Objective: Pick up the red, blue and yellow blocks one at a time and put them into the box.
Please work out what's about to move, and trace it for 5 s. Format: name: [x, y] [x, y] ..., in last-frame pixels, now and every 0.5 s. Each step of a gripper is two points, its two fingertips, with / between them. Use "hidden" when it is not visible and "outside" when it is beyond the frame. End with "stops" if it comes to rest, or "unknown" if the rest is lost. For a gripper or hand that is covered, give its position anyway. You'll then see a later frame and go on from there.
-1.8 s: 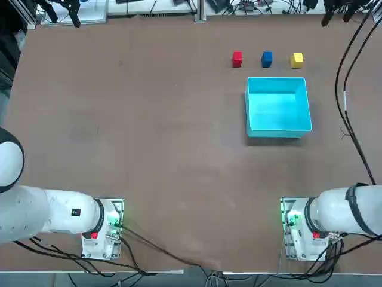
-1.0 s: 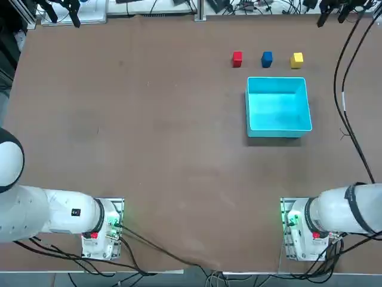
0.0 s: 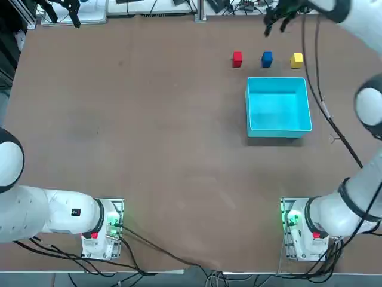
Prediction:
red block: [237, 59] [237, 59] [237, 59] [237, 59] [237, 59] [237, 59] [237, 59] [247, 59] [257, 59] [263, 75] [264, 101]
right gripper: [266, 36]/[282, 32] [251, 44]/[266, 40] [236, 51]/[250, 49] [233, 53]/[247, 51] [231, 54]/[245, 53] [230, 57]/[244, 56] [232, 59]/[243, 57] [241, 59]/[253, 57] [250, 59]/[264, 57] [256, 75]/[270, 73] [258, 101]/[271, 99]

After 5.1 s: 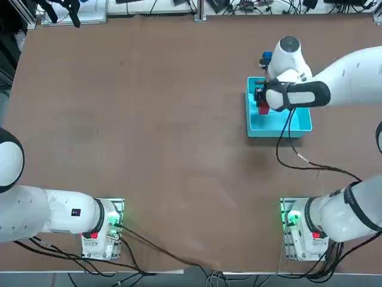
right gripper: [258, 106]/[270, 105] [257, 112]/[270, 111] [257, 100]/[272, 98] [260, 63]/[276, 62] [260, 49]/[275, 50] [261, 51]/[274, 52] [261, 55]/[274, 55] [260, 58]/[274, 57] [261, 60]/[274, 59] [262, 60]/[274, 58] [267, 60]/[279, 58]

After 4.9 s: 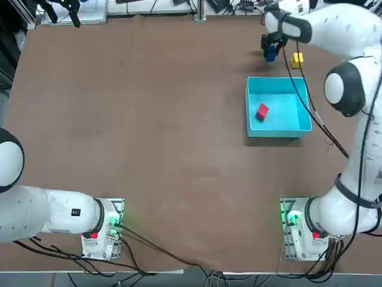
blue block: [270, 54] [279, 67] [286, 86] [288, 105] [288, 113] [286, 116] [284, 119] stops
right gripper: [265, 57]/[276, 55] [273, 69]/[286, 67] [280, 88]/[293, 86] [283, 108]/[295, 105] [284, 106]/[297, 103] [286, 89]/[300, 86] [288, 73]/[303, 69] [292, 58]/[307, 55] [293, 52]/[308, 50] [292, 53]/[306, 52] [291, 56]/[305, 54]

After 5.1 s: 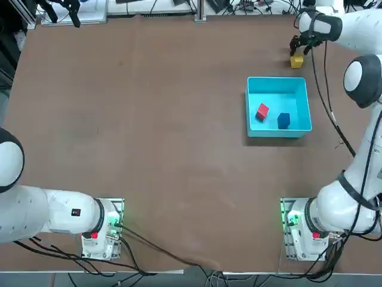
yellow block: [297, 60] [297, 60] [299, 57] [302, 52] [297, 66] [289, 86] [283, 101] [281, 101] stops
right gripper: [291, 56]/[305, 54] [291, 58]/[304, 56] [294, 55]/[305, 53] [295, 50]/[308, 47] [290, 64]/[303, 61] [282, 84]/[295, 82] [279, 94]/[292, 92] [288, 74]/[303, 71] [297, 53]/[315, 49] [307, 34]/[326, 30] [319, 18]/[339, 15]

